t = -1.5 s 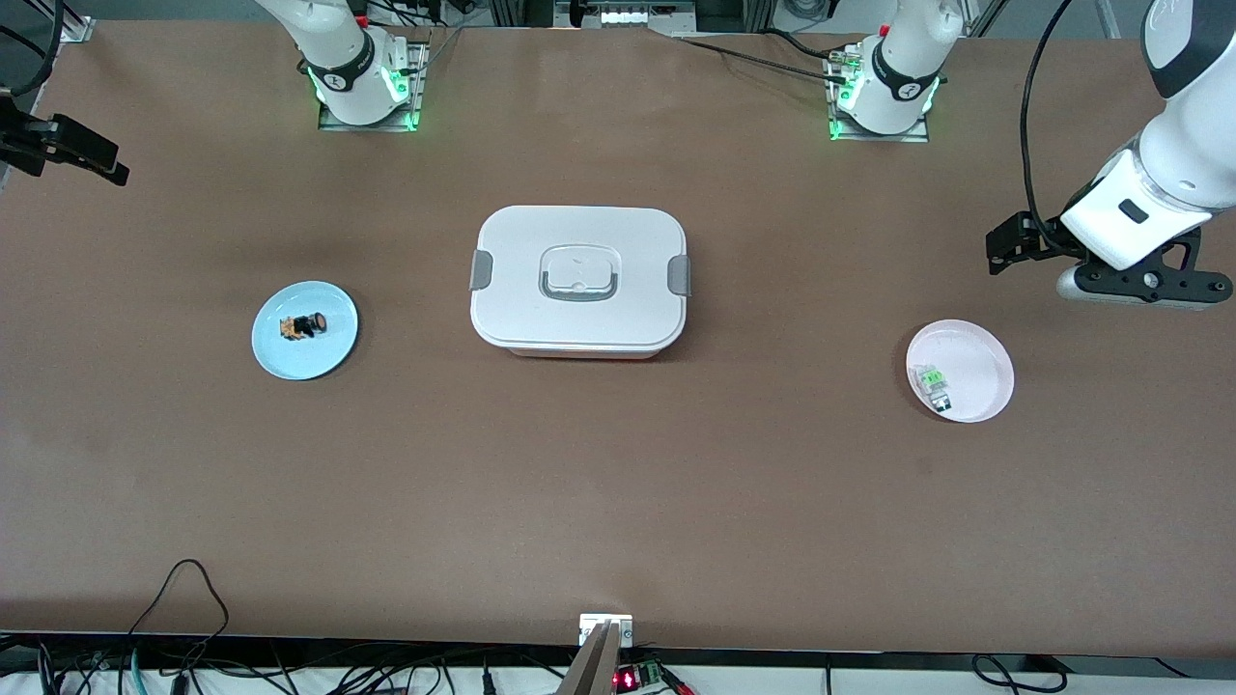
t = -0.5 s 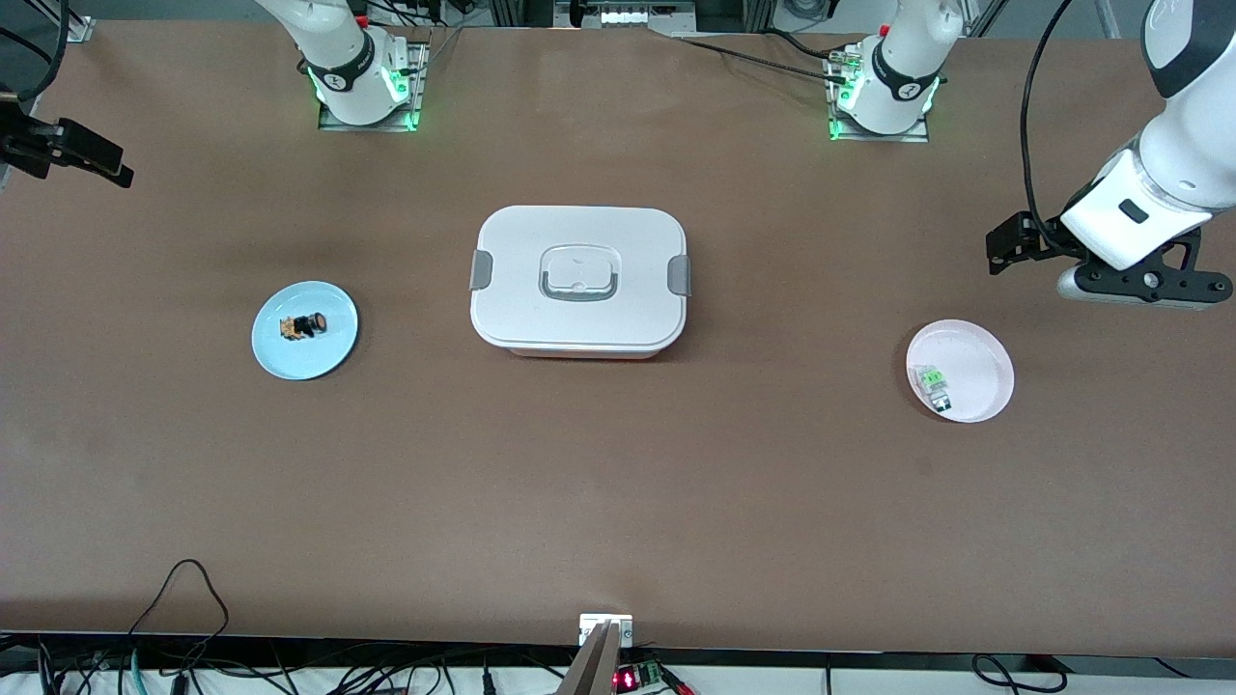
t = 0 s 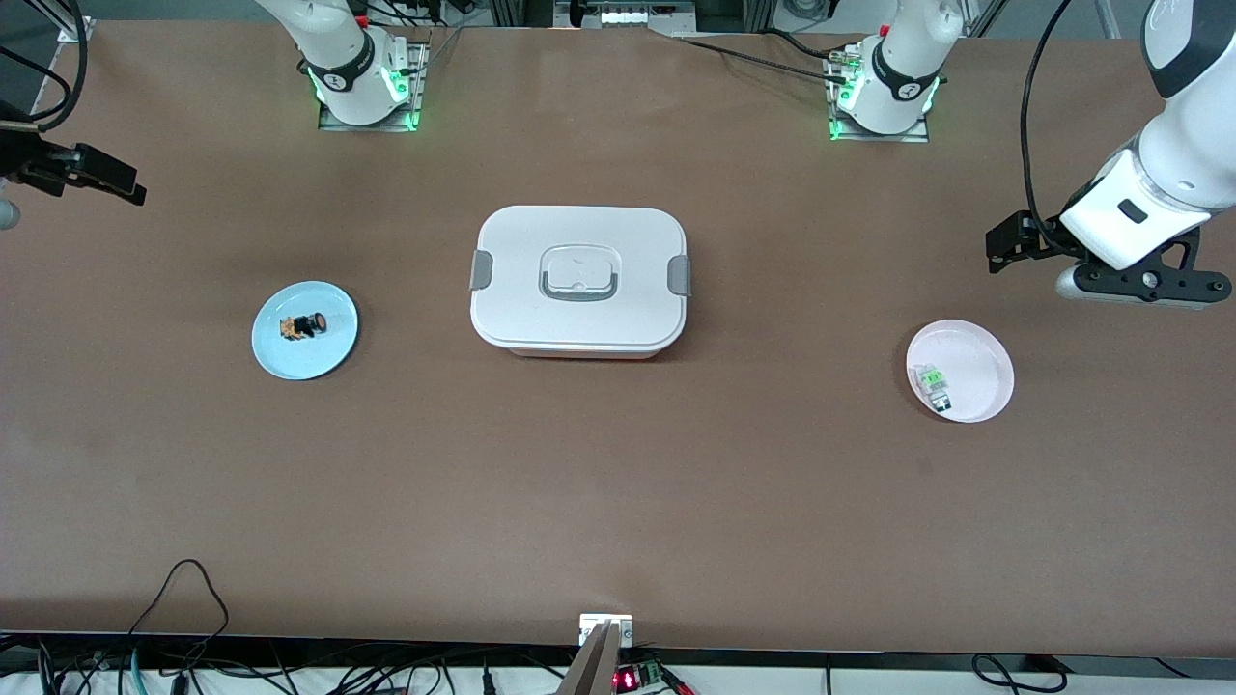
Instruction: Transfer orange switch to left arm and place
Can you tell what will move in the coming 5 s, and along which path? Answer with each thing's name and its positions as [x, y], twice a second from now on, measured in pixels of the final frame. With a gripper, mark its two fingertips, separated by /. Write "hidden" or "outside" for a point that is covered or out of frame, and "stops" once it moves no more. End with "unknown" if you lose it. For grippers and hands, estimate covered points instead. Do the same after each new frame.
robot's right gripper: [65, 189]/[141, 197] [95, 221]/[169, 228] [140, 275]/[207, 281] [209, 304]/[267, 306] [238, 316]/[293, 309] [256, 332]/[308, 320] [272, 335]/[322, 323] [277, 337]/[326, 322] [280, 336]/[328, 321] stops

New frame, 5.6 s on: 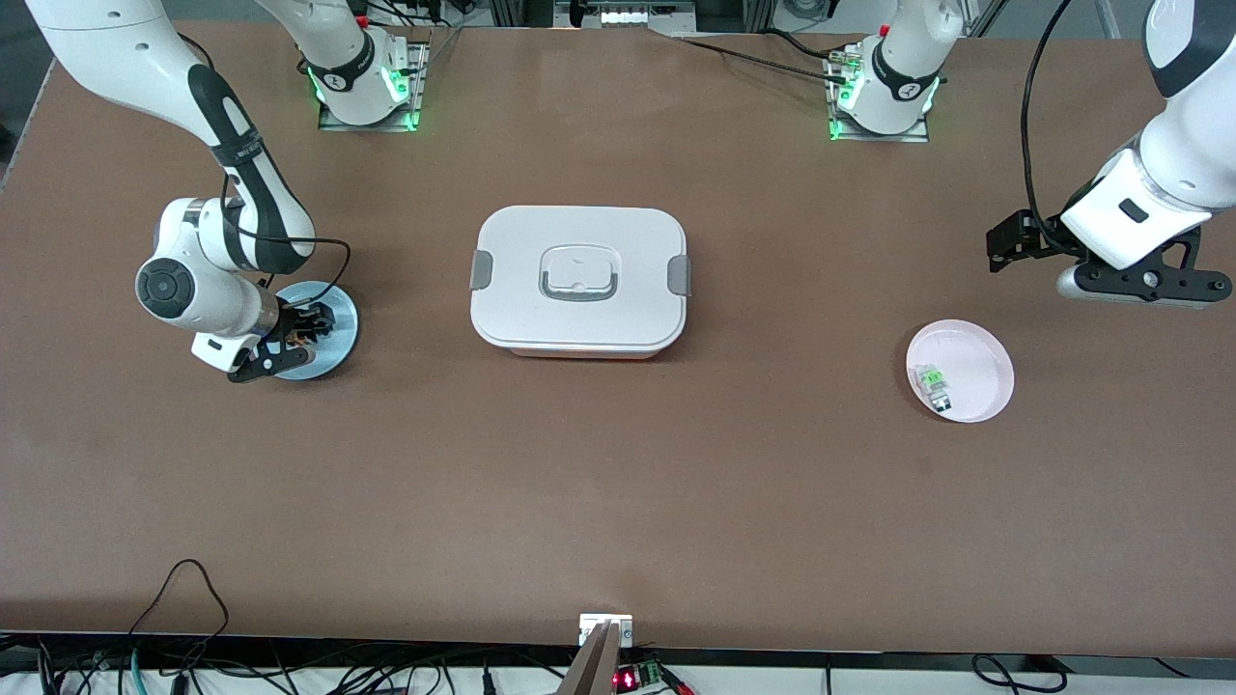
orange and black switch: [303, 326] [292, 323] [269, 315] [321, 309] [373, 303] [429, 297] [531, 291] [629, 286] [652, 284] [666, 285] [673, 290]
robot's left gripper: [993, 265]/[1072, 272] [993, 265]/[1072, 272] [993, 265]/[1071, 272] [967, 249]/[1039, 258] [925, 201]/[986, 214] [856, 174]/[906, 194] [791, 197]/[820, 213] [757, 267]/[765, 267] [748, 281]/[746, 287] [718, 304]/[721, 316] [693, 302]/[696, 314]
robot's right gripper: [293, 338]/[329, 327] [279, 340]/[319, 327] [254, 336]/[300, 318] [285, 343]/[332, 315] [343, 340]/[376, 292] [448, 333]/[459, 271] [609, 322]/[610, 263] [658, 321]/[661, 261] [677, 323]/[679, 265] [694, 316]/[695, 259] [699, 325]/[704, 268]

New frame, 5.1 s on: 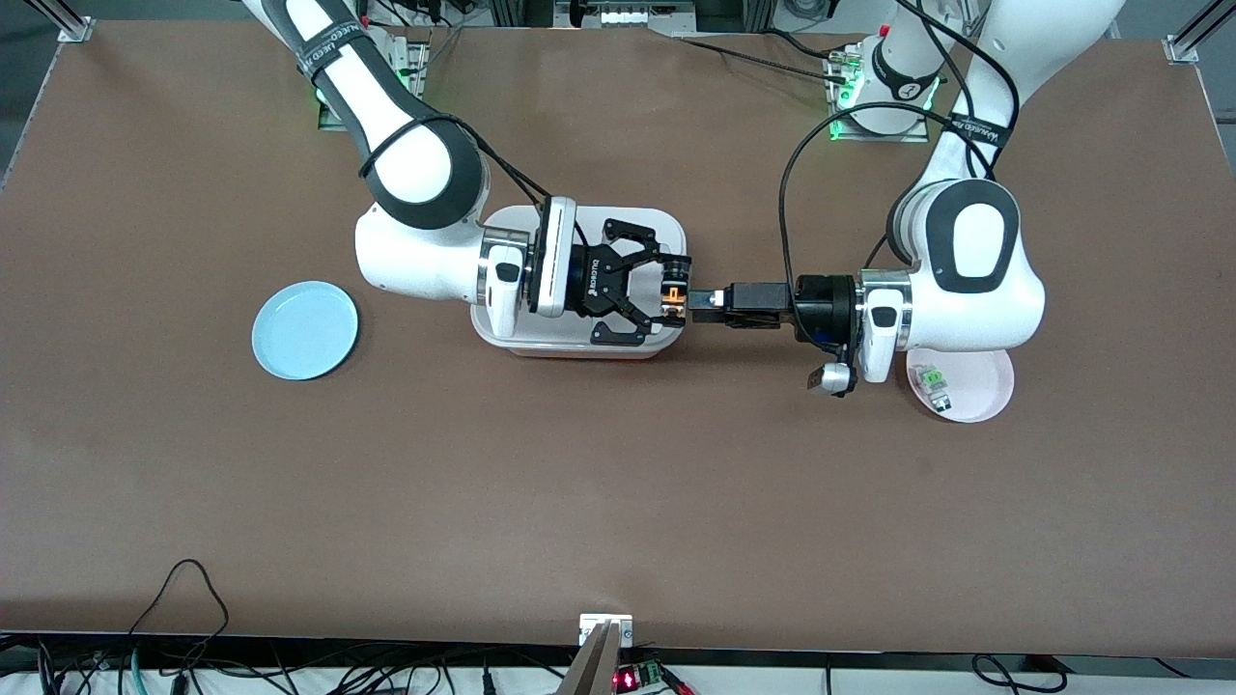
orange and black switch: [674, 291] [674, 291] [674, 291] [675, 291] [702, 292] [741, 292] [806, 290] [890, 312] [949, 346] [971, 365] [974, 373]
robot's left gripper: [688, 301]/[692, 313] [664, 292]/[669, 302] [664, 294]/[667, 301] [665, 295]/[668, 302] [690, 301]/[697, 311] [727, 283]/[740, 299] [797, 278]/[808, 299] [897, 298]/[906, 322] [951, 337]/[958, 361] [973, 359]/[978, 381] [966, 364]/[970, 385]
robot's right gripper: [700, 324]/[705, 268] [699, 325]/[705, 269] [700, 325]/[705, 270] [692, 335]/[700, 262] [683, 343]/[692, 268] [611, 380]/[626, 305] [538, 377]/[564, 304] [480, 375]/[522, 329] [399, 348]/[451, 317] [297, 291]/[355, 263] [237, 247]/[315, 242]

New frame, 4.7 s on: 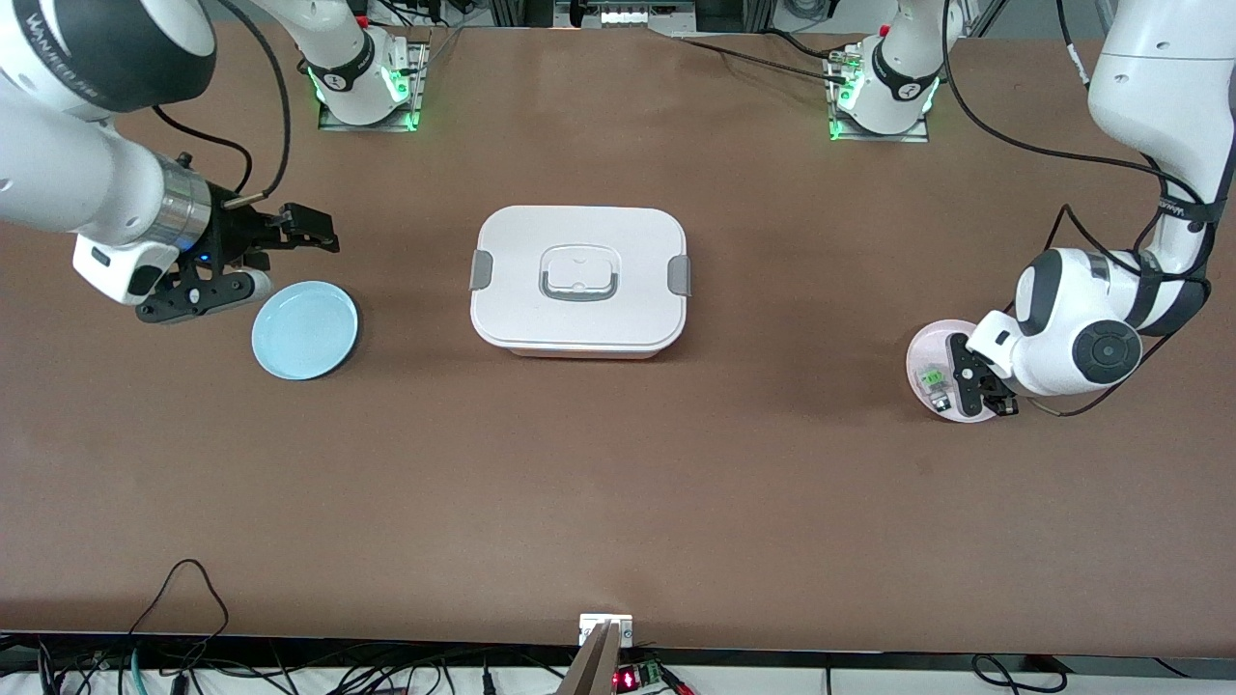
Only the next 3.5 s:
robot's left gripper: [970, 364]/[974, 386] [968, 363]/[972, 384] [979, 342]/[985, 392] [1018, 299]/[1027, 358] [1041, 249]/[1082, 304] [990, 240]/[1058, 268] [992, 250]/[1067, 260] [988, 245]/[1063, 249]
robot's right gripper: [272, 263]/[337, 246] [172, 259]/[252, 264] [119, 285]/[200, 292] [100, 286]/[176, 295] [81, 265]/[157, 275] [73, 234]/[151, 239] [69, 233]/[148, 237] [63, 219]/[144, 224]

